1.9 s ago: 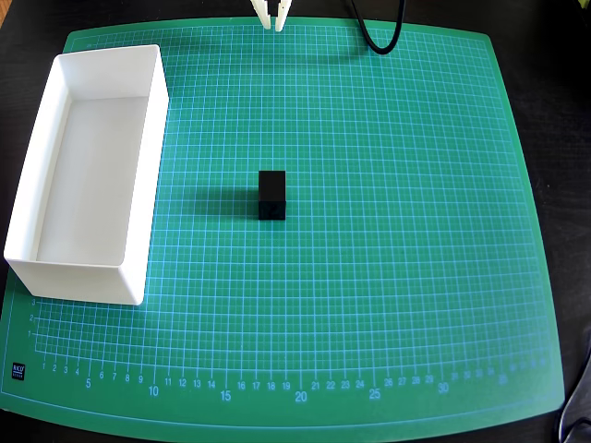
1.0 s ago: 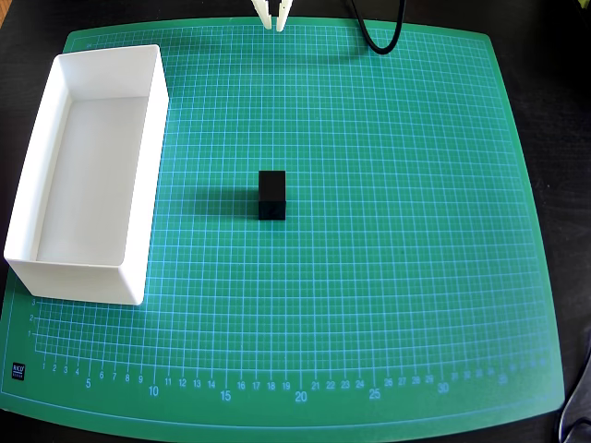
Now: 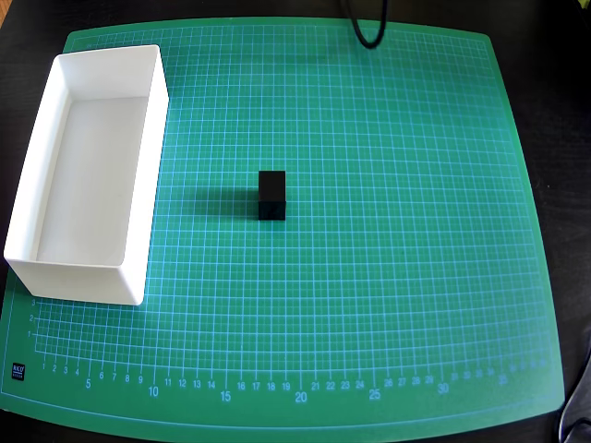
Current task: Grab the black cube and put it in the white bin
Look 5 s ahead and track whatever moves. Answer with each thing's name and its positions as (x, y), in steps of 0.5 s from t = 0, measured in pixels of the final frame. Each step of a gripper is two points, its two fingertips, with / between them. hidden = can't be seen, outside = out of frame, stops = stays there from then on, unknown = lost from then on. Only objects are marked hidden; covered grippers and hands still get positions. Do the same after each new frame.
black cube: (272, 195) (272, 195) (272, 195) hidden hidden hidden hidden hidden (283, 46) hidden hidden
white robot gripper: outside (211, 91)/(288, 107) (225, 137)/(294, 151) (237, 179)/(300, 189) (243, 196)/(302, 205) (246, 207)/(298, 214) (253, 207)/(289, 212) (258, 179)/(289, 183) (260, 67)/(303, 74) outside outside

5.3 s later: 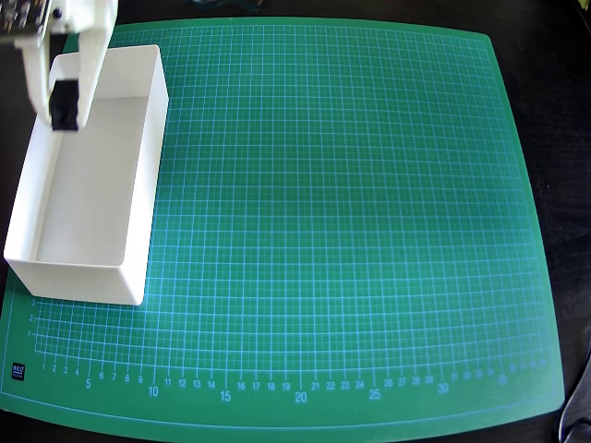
black cube: (65, 105) (58, 127) (63, 138) (98, 180) (112, 178) stops
white robot gripper: (48, 125)/(80, 127) (42, 149)/(73, 150) (37, 148)/(71, 149) (26, 125)/(69, 126) (18, 36)/(63, 37) outside outside outside (237, 24)/(278, 24) (240, 31)/(278, 31) (255, 31)/(280, 32)

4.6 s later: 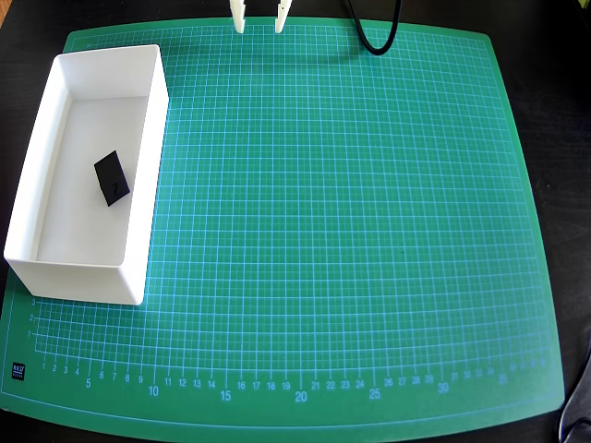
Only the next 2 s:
white robot gripper: (240, 32)/(278, 32) (259, 31)/(280, 32) (273, 30)/(284, 32) stops

